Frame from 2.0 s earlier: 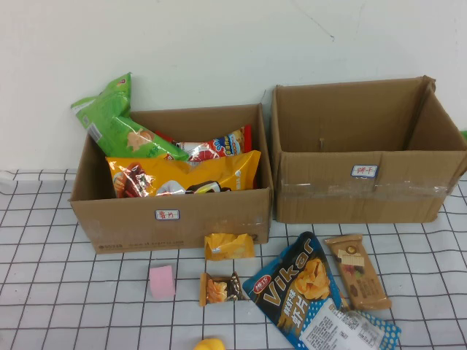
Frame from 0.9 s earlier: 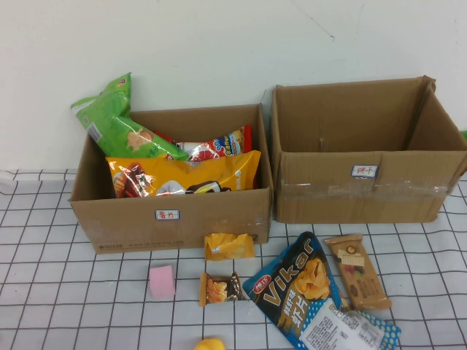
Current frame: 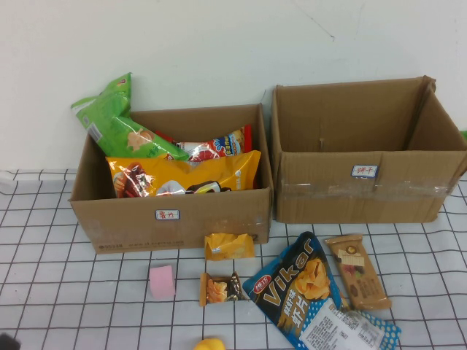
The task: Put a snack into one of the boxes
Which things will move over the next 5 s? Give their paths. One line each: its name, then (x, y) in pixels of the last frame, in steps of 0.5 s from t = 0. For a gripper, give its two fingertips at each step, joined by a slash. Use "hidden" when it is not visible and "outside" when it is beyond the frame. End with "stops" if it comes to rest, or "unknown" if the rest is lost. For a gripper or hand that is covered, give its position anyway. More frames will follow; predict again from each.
small orange snack packet: hidden hidden hidden hidden hidden hidden hidden hidden (323, 223) (320, 184) (313, 119)
robot's left gripper: (23, 344)/(23, 344) (4, 318)/(4, 318) (86, 309)/(86, 309) outside outside outside outside outside (281, 324)/(288, 334) (363, 134)/(372, 142) (333, 89)/(344, 93)

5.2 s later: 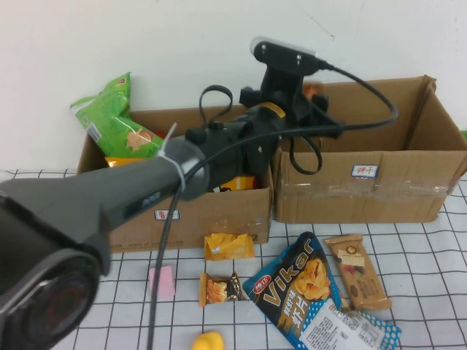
small brown and orange snack packet: (223, 289) (223, 289) (223, 289) (223, 289) (223, 289) (223, 289) (226, 261) (262, 174) (334, 76) (367, 74) hidden
robot's left gripper: (320, 101)/(342, 108) (327, 144)/(344, 153) (264, 255)/(264, 256) (213, 313)/(219, 325) (218, 285)/(232, 324) (225, 284)/(238, 319) (224, 305)/(226, 310) (269, 190)/(274, 194) (355, 85)/(361, 88) (338, 95)/(359, 100) (330, 103)/(332, 104)

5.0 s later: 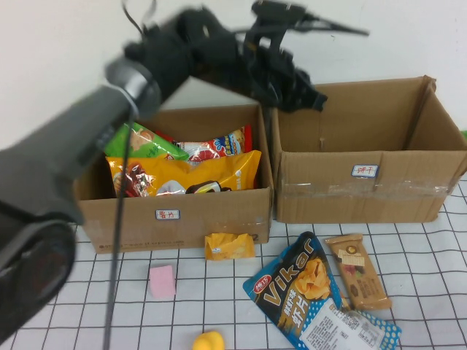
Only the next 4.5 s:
robot's left gripper: (330, 103)/(332, 104) (336, 64)/(336, 64) (268, 135)/(268, 135) (147, 214)/(147, 214) (16, 258)/(16, 258) outside outside stops

